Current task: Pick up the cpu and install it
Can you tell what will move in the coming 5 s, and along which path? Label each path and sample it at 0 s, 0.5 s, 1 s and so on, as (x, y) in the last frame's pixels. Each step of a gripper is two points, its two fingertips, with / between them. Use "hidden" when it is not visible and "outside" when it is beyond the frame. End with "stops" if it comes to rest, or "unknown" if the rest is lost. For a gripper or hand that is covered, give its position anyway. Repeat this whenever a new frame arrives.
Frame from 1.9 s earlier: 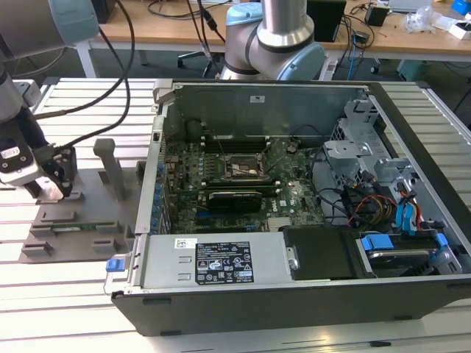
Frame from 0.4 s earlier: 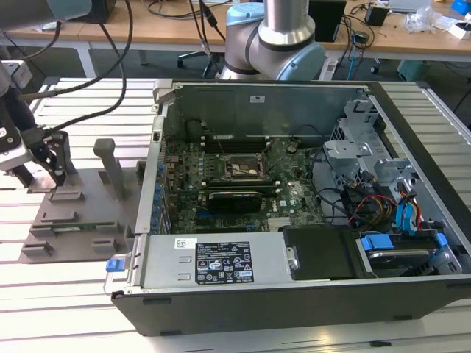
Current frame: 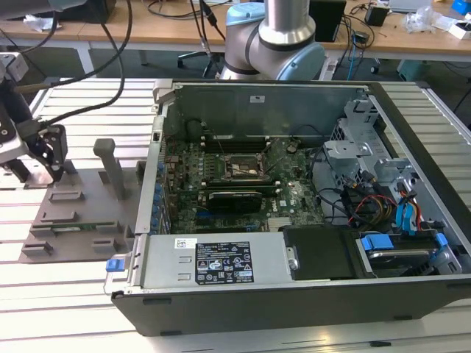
silver square CPU: (39, 179) (35, 173) (32, 168) (24, 157) (11, 138) (6, 129) (2, 121) (1, 115) (0, 108) (0, 108) (13, 108)
gripper: (58, 179)/(31, 181) (55, 174)/(26, 175) (52, 169)/(23, 170) (48, 163)/(18, 164) (36, 143)/(3, 144) (27, 130)/outside (23, 123)/outside (18, 115)/outside (15, 111)/outside (15, 111)/outside (32, 112)/outside

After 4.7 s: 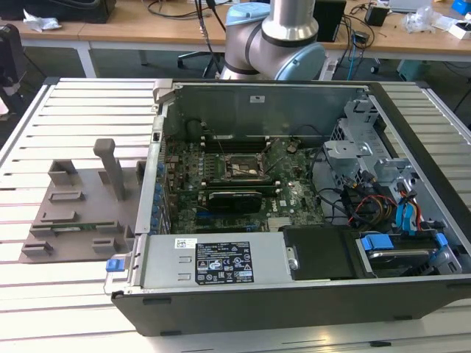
silver square CPU: (0, 108) (21, 108) (42, 108) (64, 109) (86, 109) (109, 109) (133, 109) (156, 110) (177, 110) (192, 112) (208, 115)
gripper: (19, 111)/outside (40, 112)/(4, 113) (68, 112)/(33, 113) (90, 113)/(55, 113) (110, 113)/(76, 114) (136, 113)/(102, 114) (158, 114)/(124, 114) (177, 114)/(144, 115) (195, 115)/(163, 115) (214, 115)/(181, 115) (226, 120)/(194, 120)

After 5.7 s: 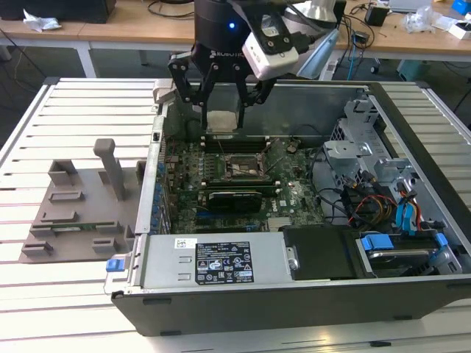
silver square CPU: (222, 122) (229, 124) (236, 129) (242, 136) (246, 142) (249, 148) (251, 152) (253, 156) (254, 156) (252, 152) (252, 151)
gripper: (238, 126)/(208, 126) (244, 127)/(215, 127) (250, 133)/(222, 132) (255, 140)/(228, 140) (258, 145)/(232, 145) (262, 151)/(236, 151) (264, 156)/(239, 156) (266, 161)/(241, 161) (265, 159)/(241, 159) (264, 155)/(240, 154) (263, 154)/(240, 153)

